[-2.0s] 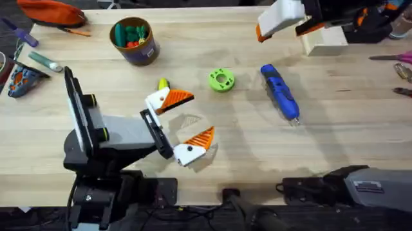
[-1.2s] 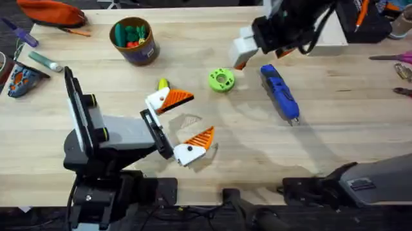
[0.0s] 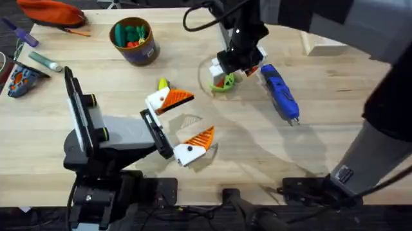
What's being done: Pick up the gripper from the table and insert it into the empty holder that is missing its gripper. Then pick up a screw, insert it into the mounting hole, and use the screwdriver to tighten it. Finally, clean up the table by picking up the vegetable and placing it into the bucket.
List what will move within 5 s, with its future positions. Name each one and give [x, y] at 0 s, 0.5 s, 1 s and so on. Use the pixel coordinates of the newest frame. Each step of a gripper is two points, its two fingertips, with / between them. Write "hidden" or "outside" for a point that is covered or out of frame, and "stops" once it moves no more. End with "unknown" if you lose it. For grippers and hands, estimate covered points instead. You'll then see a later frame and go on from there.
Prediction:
small black screw: [229, 80] [229, 80] [229, 80] [228, 80] [228, 71] [224, 45] [210, 47] hidden hidden hidden hidden
robot's right gripper: [223, 83]/[245, 74] [221, 82]/[238, 76] [225, 84]/[233, 80] [229, 82]/[229, 82] [227, 65]/[227, 65] [233, 35]/[233, 35] [203, 48]/[203, 48] [171, 77]/[171, 77] [162, 91]/[162, 91] stops

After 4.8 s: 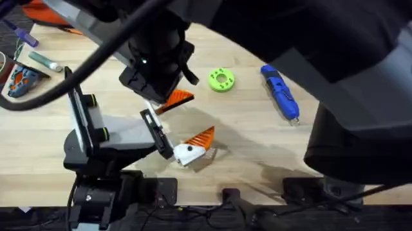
robot's right gripper: [164, 93]/[164, 93] [160, 91]/[160, 91] [160, 91]/[160, 91] [163, 91]/[163, 91] [161, 91]/[161, 91] [158, 91]/[158, 91] [159, 96]/[159, 96] [159, 96]/[159, 96] [156, 103]/[175, 71] [154, 85]/[180, 52] [187, 44]/[222, 21]

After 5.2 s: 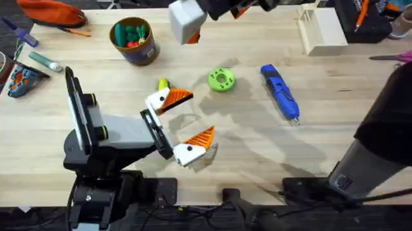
small black screw: [162, 99] [162, 99] [162, 99] [162, 99] [162, 99] [166, 106] [170, 114] stops
robot's left gripper: [195, 97]/[215, 127] [195, 97]/[215, 127] [195, 97]/[215, 127] [195, 97]/[215, 127] [195, 97]/[215, 127] [196, 99]/[213, 124] [204, 111]/[204, 111] stops
robot's right gripper: [195, 36]/[232, 15] [222, 58]/[260, 41] [270, 80]/[306, 75] [281, 72]/[317, 69] [281, 72]/[317, 68] [281, 72]/[317, 68] [281, 72]/[317, 68] [265, 75]/[295, 70] [267, 80]/[295, 73] [264, 88]/[289, 82] [272, 86]/[282, 84]

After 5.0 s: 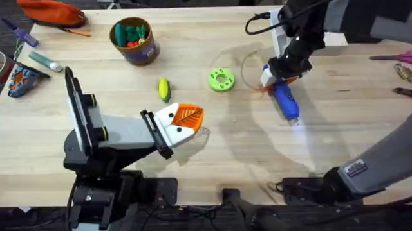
blue electric screwdriver: [281, 92] [281, 93] [276, 74] [266, 37] [254, 6] [225, 10] [193, 22] [176, 34] [152, 45] [137, 40] [147, 42]
robot's right gripper: [271, 86]/[282, 84] [277, 85]/[277, 85] [281, 54]/[281, 54] outside outside outside outside [151, 19]/[151, 19] [138, 55]/[138, 55] [119, 44]/[119, 44] [131, 40]/[131, 40]

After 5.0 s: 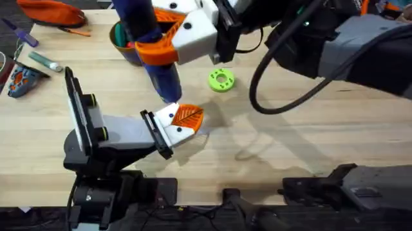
blue electric screwdriver: [148, 42] [173, 53] [152, 54] [143, 56] [142, 56] [141, 58] [142, 60] [141, 54] [161, 29] [224, 20] [272, 22]
robot's right gripper: [131, 40]/[131, 40] [159, 55]/[159, 55] [137, 58]/[137, 58] [133, 67]/[133, 67] [132, 67]/[132, 67] [129, 68]/[129, 68] [130, 70]/[130, 70] [128, 68]/[128, 68] outside outside [266, 23]/[266, 23]

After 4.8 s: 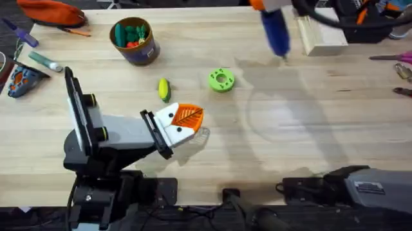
small black screw: [171, 116] [171, 116] [171, 116] [171, 116] [171, 116] [169, 112] [160, 98] [138, 93] [98, 81] hidden hidden
blue electric screwdriver: [272, 14] [273, 33] [274, 52] [276, 71] stops
robot's left gripper: [204, 111]/[204, 111] [204, 111]/[204, 111] [204, 111]/[204, 111] [204, 111]/[204, 111] [204, 111]/[204, 111] [204, 111]/[204, 111] [194, 96]/[215, 126] [176, 90]/[204, 113] [135, 68]/[176, 86] [120, 58]/[162, 68] [128, 71]/[161, 67]
robot's right gripper: outside [270, 51]/[270, 51] [266, 71]/[266, 71] [266, 77]/[265, 67] [267, 83]/[264, 60] [263, 31]/outside outside outside [333, 47]/[385, 31] [324, 65]/[372, 52] [322, 71]/[369, 59]

